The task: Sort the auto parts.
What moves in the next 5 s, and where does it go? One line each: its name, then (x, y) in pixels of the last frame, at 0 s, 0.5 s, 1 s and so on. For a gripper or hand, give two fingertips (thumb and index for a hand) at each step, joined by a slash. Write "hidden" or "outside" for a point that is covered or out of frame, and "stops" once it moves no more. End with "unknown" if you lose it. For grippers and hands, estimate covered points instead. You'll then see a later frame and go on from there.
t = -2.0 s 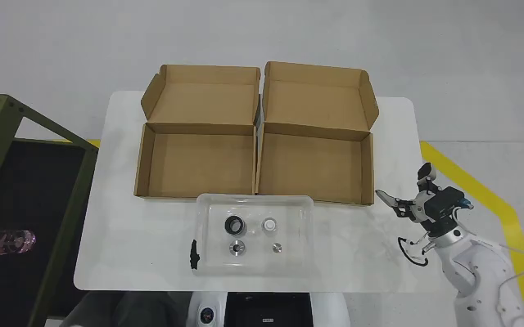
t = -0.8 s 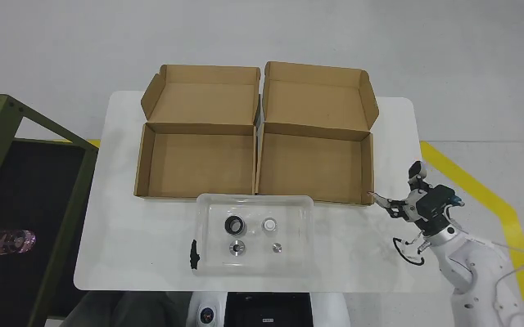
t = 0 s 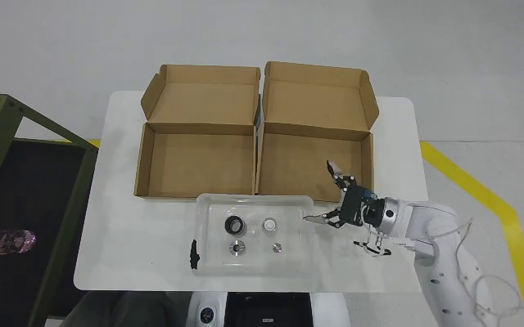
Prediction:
small white dropper bottle: (269, 226) (269, 226) (269, 226) (269, 226) (269, 226) (267, 226) (266, 220) (271, 200) (278, 179) (281, 160) (280, 149)
robot's right gripper: (304, 222)/(322, 165) (279, 243)/(284, 182) (270, 263)/(266, 202) (269, 265)/(262, 207) (264, 247)/(261, 213) (260, 236)/(258, 220) (254, 236)/(252, 218) (258, 217)/(258, 197) (272, 190)/(274, 170) (273, 164)/(277, 148) (272, 151)/(277, 138)

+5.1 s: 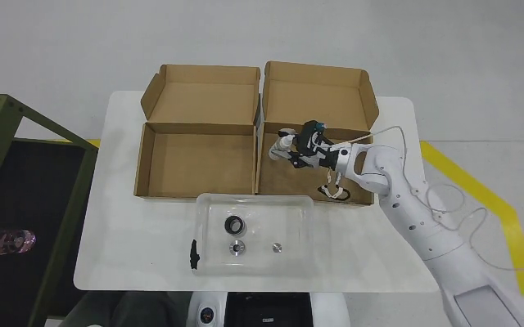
robot's right gripper: (272, 150)/(277, 137) (270, 150)/(274, 138) (269, 162)/(285, 120) (270, 191)/(283, 133) (271, 233)/(276, 171) (275, 260)/(272, 199) (277, 265)/(272, 209) (279, 268)/(271, 221) (277, 262)/(270, 235) (275, 257)/(271, 241) (268, 251)/(266, 244)

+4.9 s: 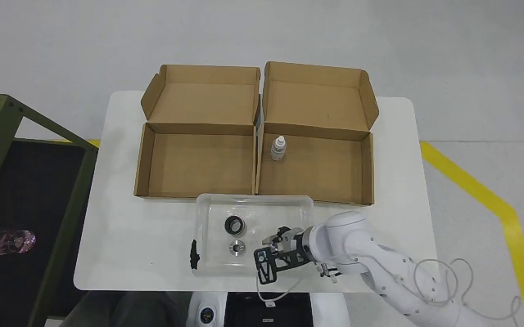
small silver-capped part: (273, 248) (259, 238) (263, 208) (280, 185) (294, 168) (306, 155) (307, 155) (304, 155) (298, 155) stops
robot's right gripper: (270, 251)/(268, 244) (255, 242)/(253, 234) (258, 213)/(259, 204) (275, 189)/(277, 180) (294, 163)/(297, 156) (298, 157)/(301, 150) (299, 156)/(302, 150) (297, 158)/(299, 151) (291, 161)/(294, 151) (287, 160)/(293, 142) (279, 178)/(283, 157)

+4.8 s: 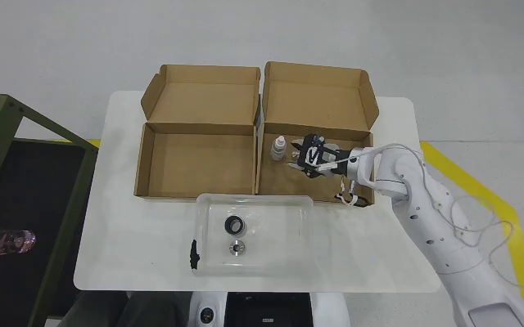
black cylindrical sleeve: (234, 226) (234, 226) (234, 226) (234, 226) (234, 226) (234, 226) (232, 226) (227, 225) (223, 223) (222, 212) (225, 189)
robot's right gripper: (286, 166)/(292, 145) (259, 203)/(262, 179) (238, 229)/(238, 203) (231, 241)/(229, 213) (231, 241)/(229, 213) (232, 240)/(230, 212) (230, 241)/(227, 211) (224, 240)/(222, 216) (220, 236)/(218, 210) (219, 229)/(216, 201) (219, 204)/(218, 177)

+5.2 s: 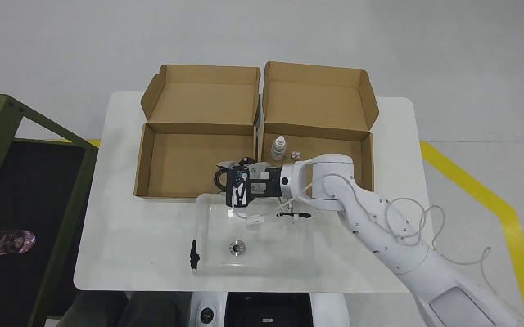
black cylindrical sleeve: (226, 179) (228, 159) (231, 149) stops
white handheld controller: hidden (30, 320) (38, 315) (48, 310) hidden hidden hidden hidden hidden hidden hidden
human hand: outside (12, 325)/(48, 316) (19, 322)/(57, 309) (29, 316)/(67, 302) outside outside outside outside outside outside outside
robot's right gripper: (219, 193)/(220, 167) (222, 171)/(225, 147) (225, 159)/(230, 137) (225, 158)/(230, 137) (227, 158)/(232, 137) (219, 153)/(224, 127) (210, 179)/(212, 149) (219, 217)/(217, 187) (226, 247)/(222, 218) (232, 262)/(225, 235) (237, 262)/(229, 237)

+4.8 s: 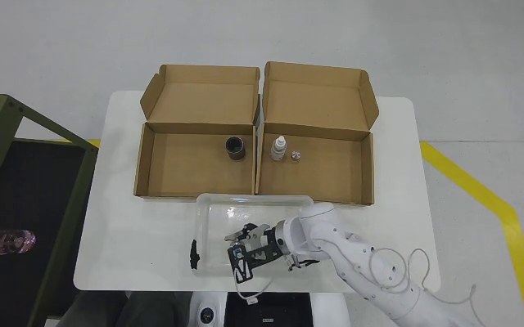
silver metal flange: (237, 248) (236, 247) (233, 244) (228, 236) (225, 223) (227, 200) (225, 181) (222, 172) stops
white handheld controller: hidden hidden hidden hidden hidden hidden hidden hidden (26, 320) (34, 315) (39, 312)
robot's right gripper: (236, 262)/(229, 236) (237, 260)/(230, 235) (232, 253)/(228, 239) (223, 247)/(219, 231) (221, 234)/(218, 216) (221, 213)/(219, 193) (219, 190)/(220, 171) (214, 182)/(214, 165) (217, 182)/(217, 167) (220, 182)/(221, 168) (222, 182)/(222, 169)

